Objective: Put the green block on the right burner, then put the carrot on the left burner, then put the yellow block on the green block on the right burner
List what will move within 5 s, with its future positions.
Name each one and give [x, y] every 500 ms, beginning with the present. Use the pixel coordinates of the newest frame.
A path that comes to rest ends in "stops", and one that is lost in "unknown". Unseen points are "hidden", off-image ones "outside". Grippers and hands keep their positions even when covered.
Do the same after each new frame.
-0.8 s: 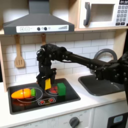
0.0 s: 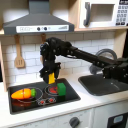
yellow block: [50, 78] [53, 79] [55, 81] [57, 81] [60, 80] [62, 79] [60, 80] stops
gripper: [50, 79] [53, 79] [56, 81] [57, 82] [61, 80] [62, 80] [60, 82] [61, 82] [61, 82] stops

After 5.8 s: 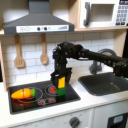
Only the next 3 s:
gripper: [61, 83] [62, 78] [62, 74] [59, 72] [54, 71] [49, 72] [43, 77]

